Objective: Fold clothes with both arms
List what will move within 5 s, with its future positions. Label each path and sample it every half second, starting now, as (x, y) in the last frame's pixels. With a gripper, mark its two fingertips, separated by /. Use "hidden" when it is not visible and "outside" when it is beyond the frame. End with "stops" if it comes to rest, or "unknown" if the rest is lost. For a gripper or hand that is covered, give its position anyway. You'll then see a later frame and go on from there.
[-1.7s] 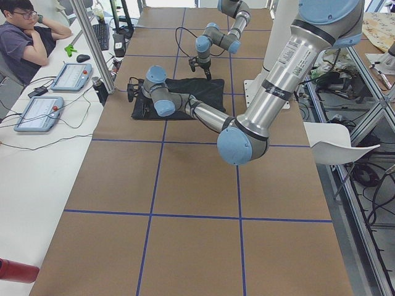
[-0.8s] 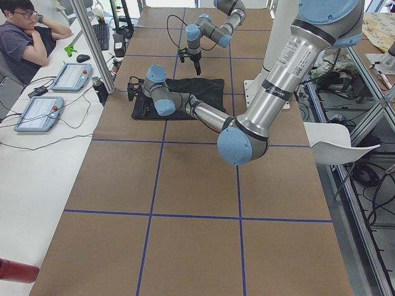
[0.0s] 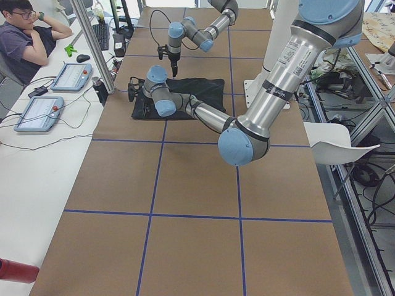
robot's left gripper: (145, 115)/(144, 101) (145, 115)/(144, 101) (145, 115)/(144, 101) (145, 114)/(144, 100) (145, 112)/(144, 97) (146, 109)/(145, 94) (157, 105)/(156, 90) (180, 102)/(177, 88) (200, 113)/(196, 99) (215, 115)/(209, 102) (221, 115)/(215, 102)
robot's right gripper: (175, 76)/(173, 67) (163, 79)/(162, 69) (162, 82)/(161, 73) (163, 84)/(162, 74) (161, 80)/(160, 71) (159, 77)/(158, 67) (165, 72)/(165, 64) (178, 62)/(179, 57) (191, 56)/(193, 52) (196, 56)/(198, 52) (197, 56)/(198, 52)

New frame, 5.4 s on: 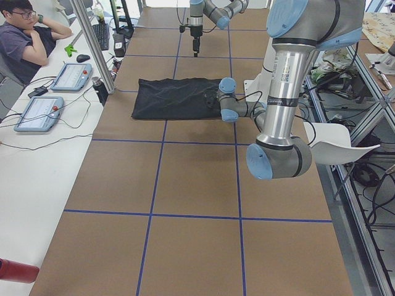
robot's left gripper: (223, 115)/(217, 102) (223, 116)/(217, 104) (223, 116)/(218, 105) (223, 116)/(218, 106) (222, 112)/(220, 108) (222, 106)/(222, 105) stops
robot's right gripper: (197, 56)/(198, 53) (197, 57)/(199, 53) (197, 57)/(199, 53) (197, 57)/(199, 53) (197, 57)/(199, 53) (201, 60)/(203, 56) (214, 73)/(215, 67) (218, 80)/(219, 72) (216, 84)/(217, 76) stops

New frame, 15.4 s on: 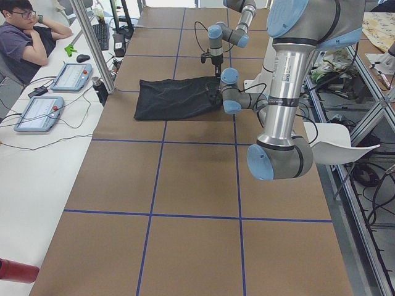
black folded garment: (180, 98) (187, 96) (194, 95) (192, 94) (188, 94) (184, 93) (181, 93) (179, 94) (176, 95) (171, 96) (167, 98)
robot's left gripper: (223, 104)/(222, 103) (227, 102)/(227, 101) (237, 99)/(237, 99) (239, 92)/(239, 92) (220, 88)/(220, 88) (197, 89)/(197, 88) (180, 94)/(179, 93) (171, 97)/(171, 96) (165, 101)/(165, 100) (156, 106)/(156, 106) (150, 108)/(150, 108)
robot's right gripper: (220, 80)/(220, 80) (229, 71)/(229, 71) (235, 68)/(235, 68) (230, 62)/(230, 62) (217, 57)/(217, 57) (203, 56)/(203, 56) (186, 59)/(187, 59) (174, 65)/(174, 65) (170, 68)/(170, 68) (169, 71)/(169, 71) (168, 72)/(168, 72)

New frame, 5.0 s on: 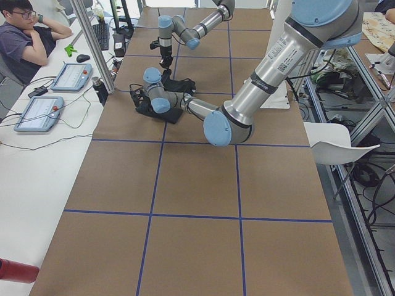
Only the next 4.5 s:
robot's left gripper: (150, 109)/(150, 108) (147, 100)/(147, 100) (143, 99)/(141, 92) (139, 101)/(133, 88) (144, 113)/(140, 99) (148, 127)/(146, 112) (149, 130)/(146, 115) (150, 132)/(147, 117) stops
robot's right gripper: (168, 72)/(168, 72) (167, 72)/(168, 72) (163, 70)/(167, 67) (162, 70)/(170, 65) (167, 77)/(173, 72) (176, 88)/(176, 81) (186, 96)/(182, 86) (184, 98)/(179, 88) (183, 100)/(179, 93) (185, 103)/(181, 96)

